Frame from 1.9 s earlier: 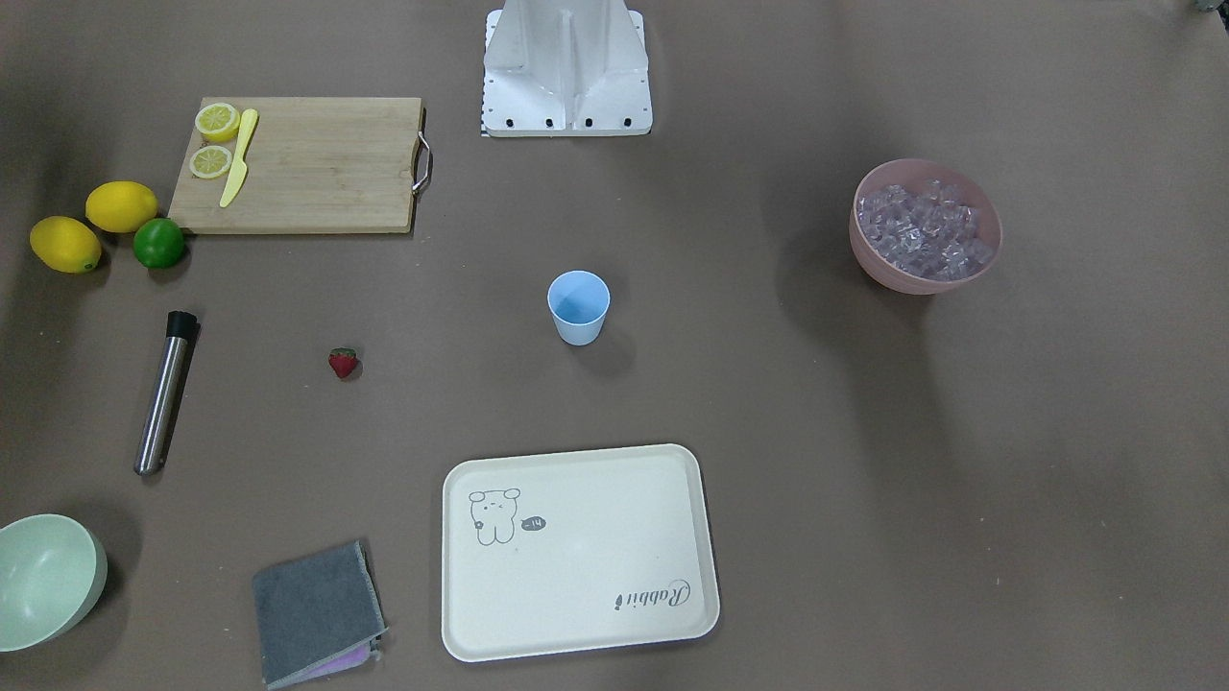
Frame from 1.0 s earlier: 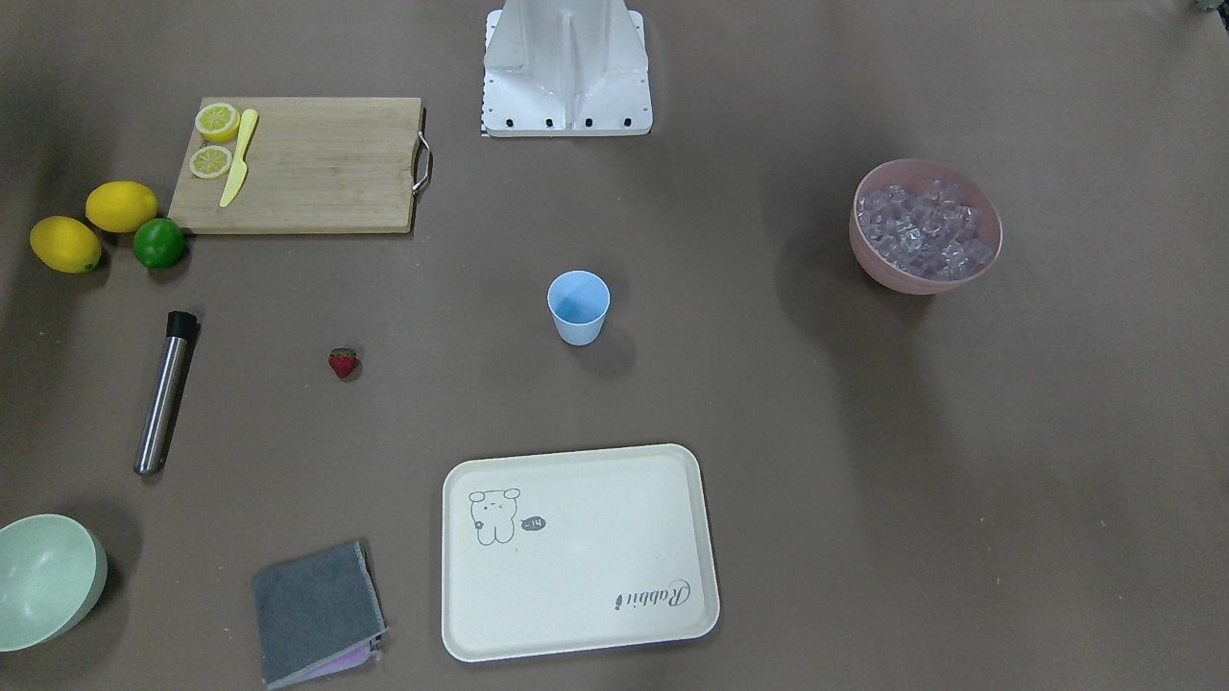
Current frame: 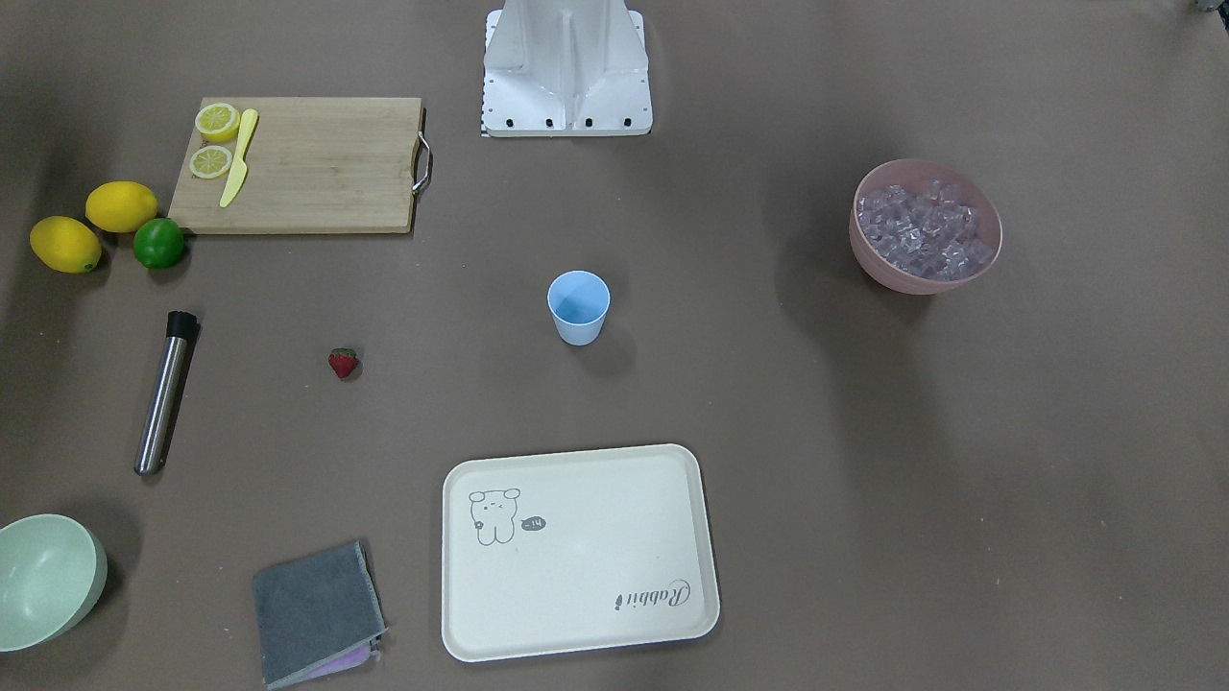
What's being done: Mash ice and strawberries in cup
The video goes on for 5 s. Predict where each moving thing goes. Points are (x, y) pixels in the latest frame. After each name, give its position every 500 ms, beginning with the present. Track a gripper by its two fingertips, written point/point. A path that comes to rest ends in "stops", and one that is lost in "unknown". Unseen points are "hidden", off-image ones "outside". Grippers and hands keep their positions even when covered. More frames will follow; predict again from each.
robot's left gripper: outside outside outside outside outside/(1169, 250) (1186, 272)/(1103, 260) (1077, 252)/(1002, 241) (998, 216)/(929, 204) (965, 216)/(906, 205) (951, 235)/(893, 224) (947, 248)/(890, 237)

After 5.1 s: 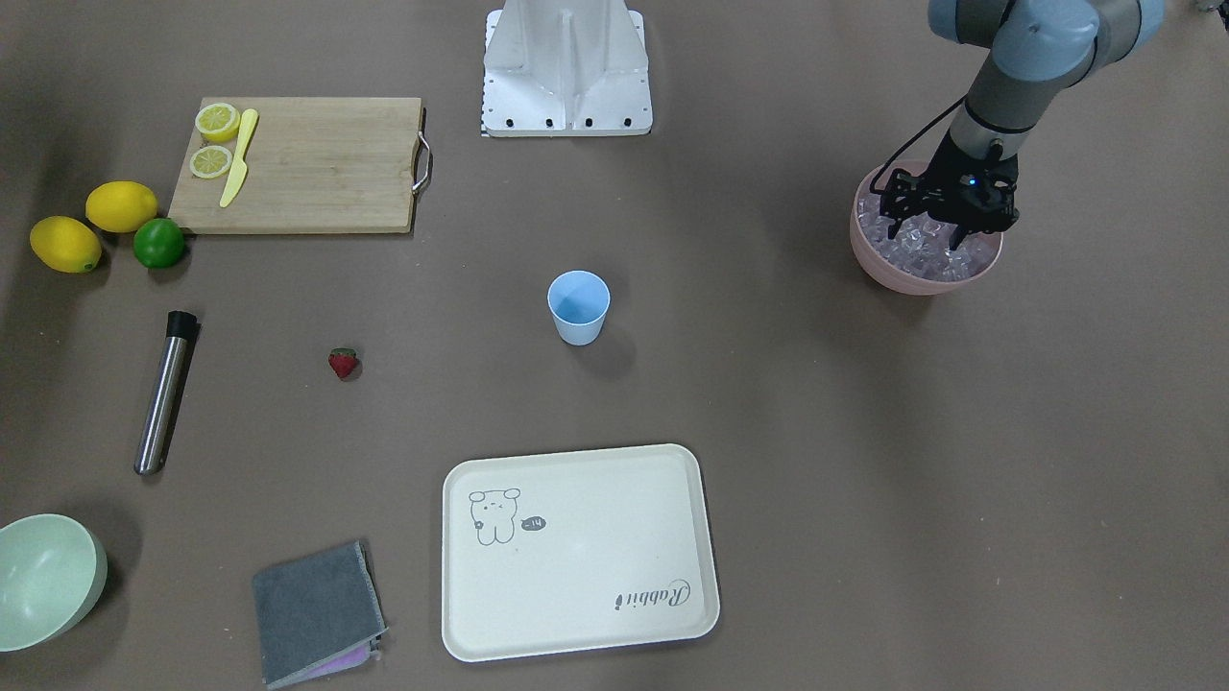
clear ice cube: (908, 234) (908, 234) (908, 234) (908, 235) (907, 236) (876, 229) (840, 221) (802, 213) (741, 209) (681, 207) (632, 221)
robot's left gripper: (948, 247)/(892, 236) (939, 244)/(893, 235) (927, 240)/(883, 230) (922, 242)/(885, 233) (909, 241)/(893, 237) (938, 232)/(921, 229) (914, 225)/(896, 220) (803, 222)/(785, 215) (723, 221)/(705, 213) (682, 216)/(665, 207) (623, 226)/(606, 217)

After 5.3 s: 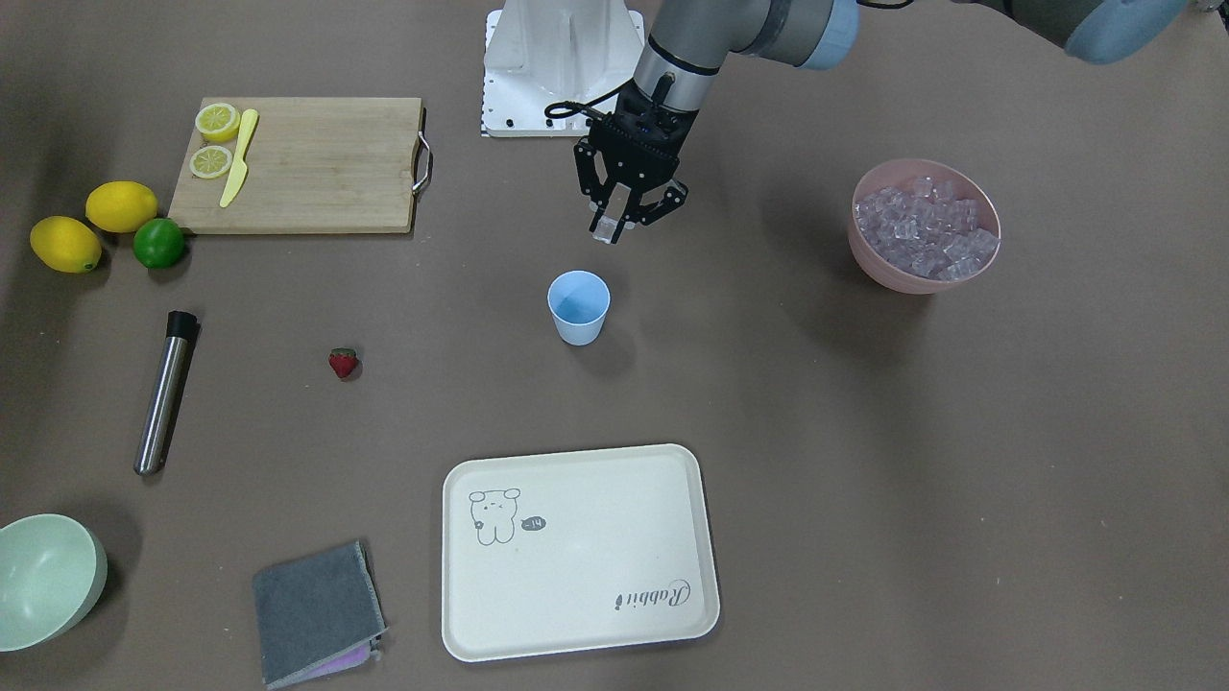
clear ice cube: (605, 228) (593, 260) (587, 271) (583, 280) (579, 295) (578, 319) stops
robot's left gripper: (612, 238)/(595, 229) (598, 272)/(581, 264) (585, 284)/(568, 276) (586, 294)/(569, 286) (588, 299)/(570, 290) (621, 306)/(555, 276) (730, 297)/(660, 265) (906, 294)/(830, 268) (1042, 278)/(966, 257) (1065, 271)/(990, 247) (1076, 267)/(1000, 240)

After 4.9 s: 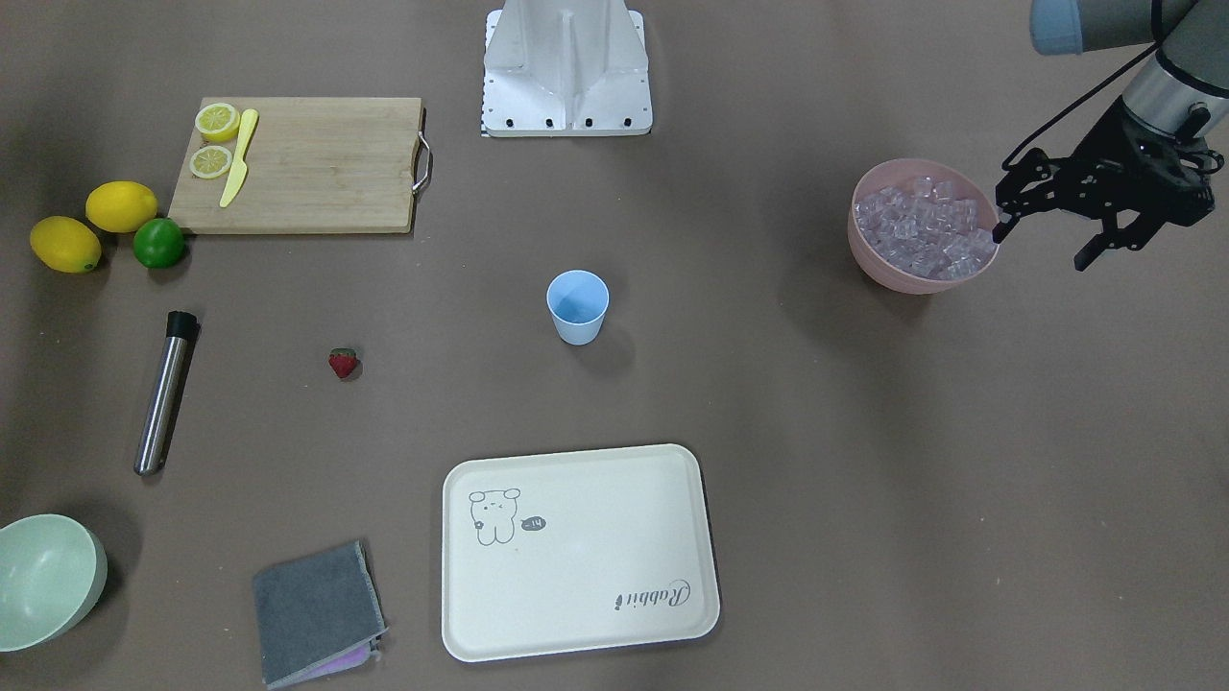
robot's left gripper: (1073, 267)/(998, 240) (1078, 274)/(1003, 247) (1073, 286)/(998, 258) (1065, 279)/(991, 258) (1043, 271)/(974, 265) (997, 250)/(933, 251) (984, 242)/(930, 244) (984, 242)/(931, 244) (982, 245)/(935, 247) stops

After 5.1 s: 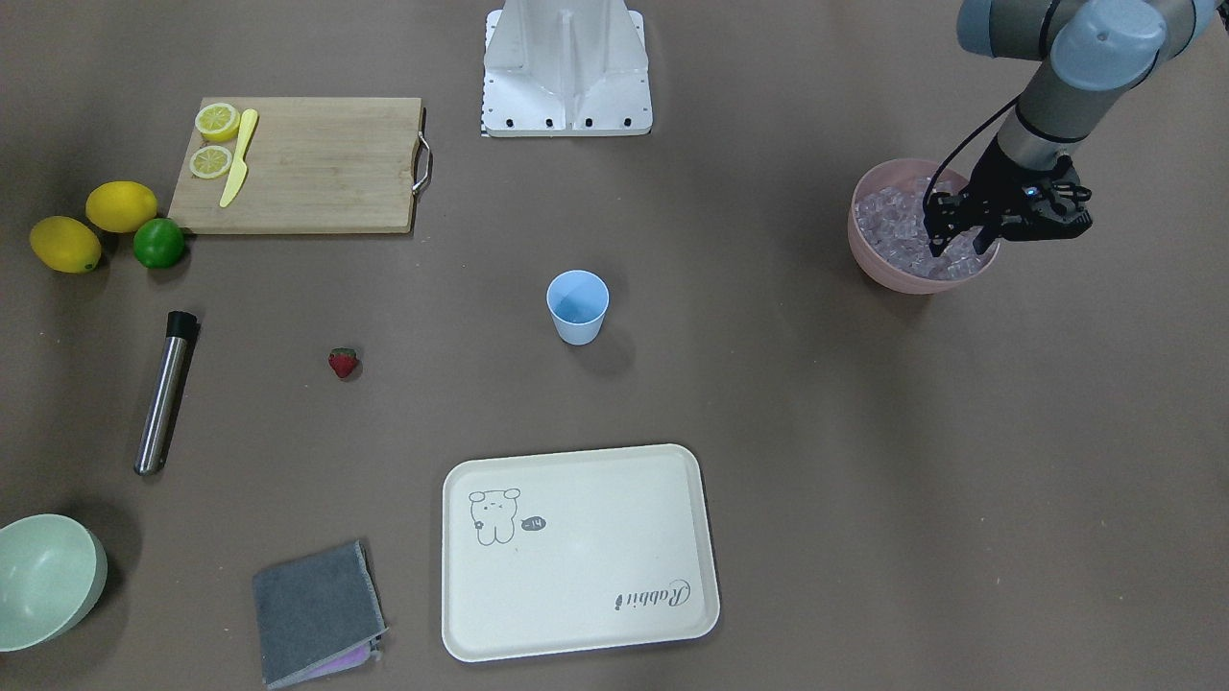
robot's left gripper: (974, 251)/(933, 253) (975, 255)/(934, 257) (970, 261)/(934, 263) (965, 262)/(951, 263) (960, 260)/(958, 260) (979, 260)/(945, 262) (996, 258)/(932, 261) (980, 262)/(934, 264) stops

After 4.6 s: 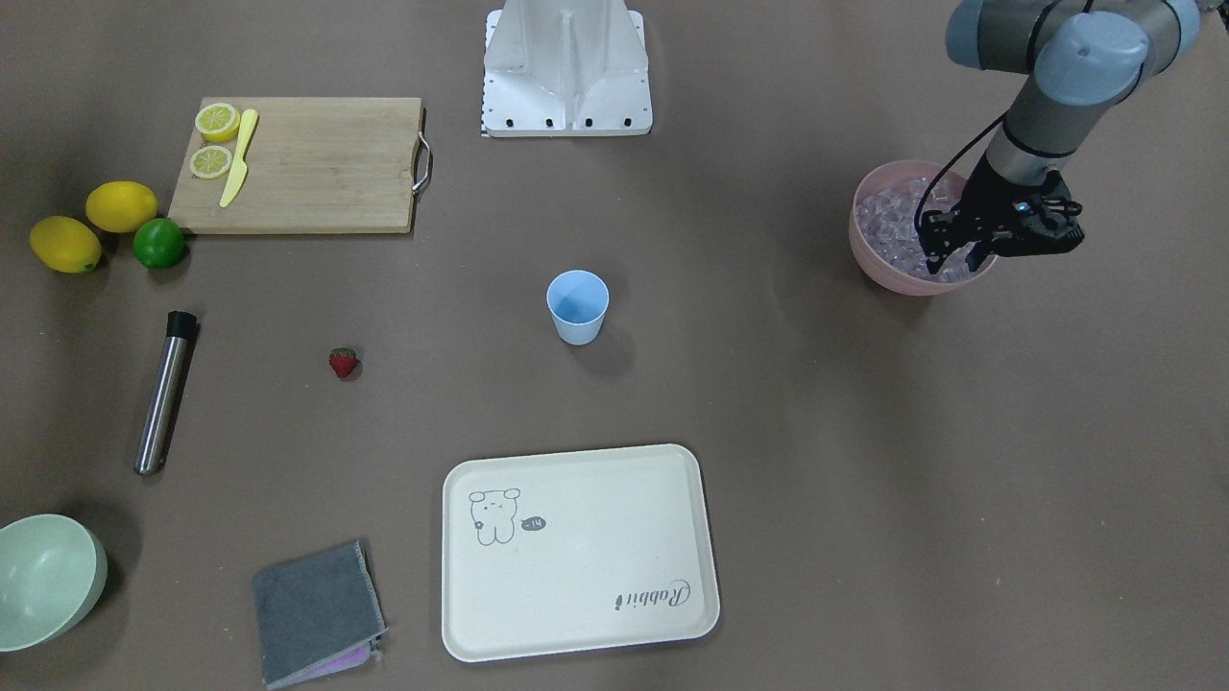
clear ice cube: (952, 267) (956, 267) (962, 263) (904, 260) (782, 258) (659, 256) (597, 267) (580, 288) (579, 304) stops
robot's left gripper: (968, 268)/(930, 270) (961, 269)/(940, 270) (965, 267)/(946, 268) (965, 232)/(946, 231) (851, 245)/(830, 239) (667, 264)/(647, 256) (598, 262)/(578, 255) (589, 290)/(569, 283) (590, 306)/(567, 298) (631, 293)/(569, 269) (763, 283)/(689, 265)

